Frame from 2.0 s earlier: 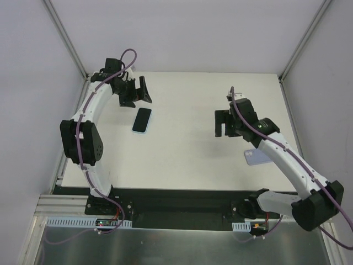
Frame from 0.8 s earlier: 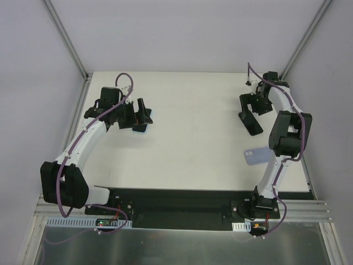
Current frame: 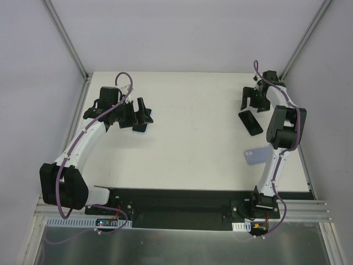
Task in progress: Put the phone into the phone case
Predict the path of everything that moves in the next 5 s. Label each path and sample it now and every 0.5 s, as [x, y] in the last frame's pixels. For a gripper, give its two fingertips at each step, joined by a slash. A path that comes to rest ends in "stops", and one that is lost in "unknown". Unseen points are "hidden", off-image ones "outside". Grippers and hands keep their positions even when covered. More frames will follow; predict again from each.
black phone: [250, 123] [250, 123] [248, 127] [244, 137] [244, 137] [244, 137] [244, 137] [244, 136] [244, 136] [244, 136] hidden
lavender phone case: [261, 156] [261, 156] [261, 156] [261, 156] [261, 156] [261, 156] [262, 156] [261, 152] [254, 130] [224, 122] [195, 139]
robot's left gripper: [137, 124]/[153, 120] [137, 123]/[152, 120] [138, 123]/[153, 120] [140, 123]/[155, 119] [139, 123]/[154, 119] [139, 123]/[154, 120] [139, 123]/[154, 119] [138, 122]/[153, 119] [136, 122]/[151, 118] [117, 119]/[136, 113] [114, 123]/[132, 114]
robot's right gripper: [242, 109]/[258, 111] [238, 110]/[253, 113] [232, 113]/[247, 117] [224, 126]/[238, 129] [226, 129]/[243, 135] [269, 147]/[276, 161] [273, 158]/[278, 170] [273, 160]/[274, 162] [278, 148]/[278, 148] [226, 108]/[226, 108] [185, 133]/[185, 133]

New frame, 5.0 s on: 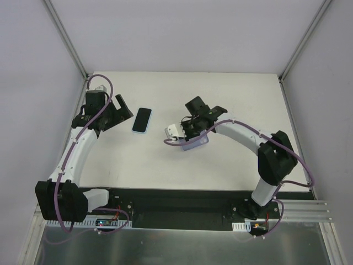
black phone: hidden hidden [244, 136] [244, 136] [244, 136] [244, 136] [242, 139] [242, 144] [243, 147] stops
lavender phone case: [193, 141] [188, 147] stops
robot's left gripper: [115, 123]/[132, 114] [121, 123]/[138, 116] [145, 130]/[160, 128] [170, 132]/[182, 135] [178, 133]/[188, 139] [178, 135]/[188, 140] [174, 137]/[186, 142] [173, 137]/[185, 142] [170, 137]/[183, 142] [173, 136]/[182, 141] [180, 142]/[180, 142]
robot's right gripper: [184, 134]/[184, 134] [185, 141]/[183, 134] [215, 104]/[215, 104] [240, 115]/[240, 115] [244, 122]/[244, 122] [242, 126]/[242, 126] [238, 129]/[238, 129] [231, 145]/[231, 145] [235, 139]/[253, 143] [238, 139]/[255, 145] [239, 141]/[256, 149]

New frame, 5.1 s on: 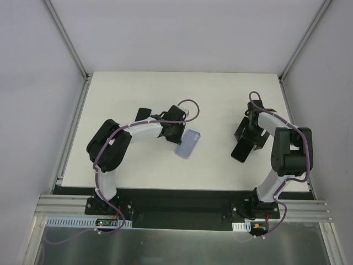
black phone: [244, 147] [241, 146] [231, 146] [214, 145] [197, 143] [190, 142] [192, 143] [194, 146] stops
lavender phone case: [188, 144] [189, 145] [189, 145] [189, 145] [189, 145] [189, 145] [191, 146] [195, 147] stops
robot's left gripper: [180, 143]/[181, 143] [179, 146]/[186, 146] [161, 136]/[174, 133] [151, 137]/[164, 133] [151, 139]/[163, 135] [149, 142]/[162, 137] [149, 141]/[162, 137] [149, 141]/[162, 136] [150, 141]/[163, 137] stops
robot's right gripper: [239, 141]/[255, 149] [237, 140]/[250, 145] [226, 140]/[239, 142] [207, 140]/[219, 142] [194, 136]/[205, 140] [184, 132]/[195, 136] [186, 136]/[198, 140] [188, 138]/[202, 142] [190, 135]/[206, 139] [190, 131]/[207, 134] [191, 136]/[208, 138]

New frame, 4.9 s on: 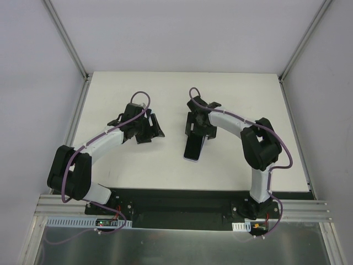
robot's left gripper: [152, 140]/[164, 135] [152, 142]/[164, 137] [151, 141]/[164, 137] [151, 141]/[164, 137] [152, 141]/[164, 137] [153, 142]/[165, 137] [165, 140]/[174, 137] [177, 141]/[182, 140] [182, 144]/[186, 143] stops
robot's right gripper: [191, 136]/[208, 138] [189, 136]/[206, 139] [189, 136]/[206, 138] [189, 138]/[206, 141] [189, 140]/[205, 142] [184, 140]/[199, 141] [195, 139]/[209, 142] [195, 143]/[207, 146] [193, 142]/[204, 147] [192, 141]/[201, 147] [189, 140]/[198, 146]

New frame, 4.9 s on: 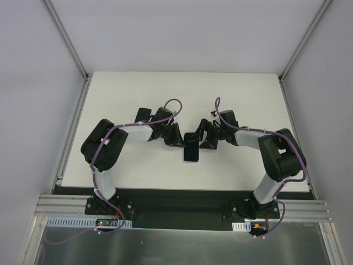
black phone: [191, 147] [188, 146] [187, 145] [189, 148] [190, 143] [185, 131] [184, 127] [183, 132] [184, 137] stops
lavender phone case: [191, 148] [189, 147] [188, 146] [190, 148] [190, 143] [185, 132] [184, 128] [183, 132] [184, 137] stops
robot's left gripper: [184, 146]/[185, 145] [181, 146]/[183, 145] [181, 146]/[182, 146] [173, 144]/[177, 143] [171, 139]/[177, 137] [175, 137]/[180, 134] [183, 134]/[183, 134] [182, 139]/[182, 139] [182, 144]/[182, 144] [183, 139]/[183, 140] [183, 139]/[183, 139]
robot's right gripper: [189, 140]/[198, 146] [185, 136]/[191, 144] [189, 140]/[189, 142] [192, 143]/[193, 143] [193, 136]/[193, 136] [189, 122]/[189, 122] stops

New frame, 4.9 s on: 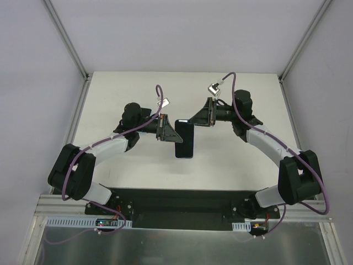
black phone: [184, 139] [185, 139] [185, 143] [185, 150] [186, 153] [187, 154] [186, 151] [186, 148] [183, 142] [182, 136] [182, 137]
lavender phone case: [184, 139] [185, 139] [185, 143] [185, 150] [186, 153] [187, 154] [186, 151] [186, 148] [183, 142] [182, 136] [182, 138]
robot's left gripper: [183, 139]/[183, 139] [184, 138]/[184, 138] [184, 137]/[184, 137] [180, 128]/[181, 128] [179, 131]/[180, 131] [176, 130]/[179, 131] [178, 133]/[179, 134] [179, 132]/[179, 132] [176, 133]/[178, 133] [181, 136]/[182, 136] [182, 138]/[183, 138]
robot's right gripper: [187, 122]/[188, 123] [188, 123]/[188, 123] [187, 127]/[188, 127] [187, 136]/[187, 136] [188, 140]/[188, 140] [188, 141]/[188, 141] [187, 139]/[188, 138] [187, 136]/[187, 136] [185, 130]/[186, 130] [183, 122]/[183, 123] [187, 134]/[189, 134]

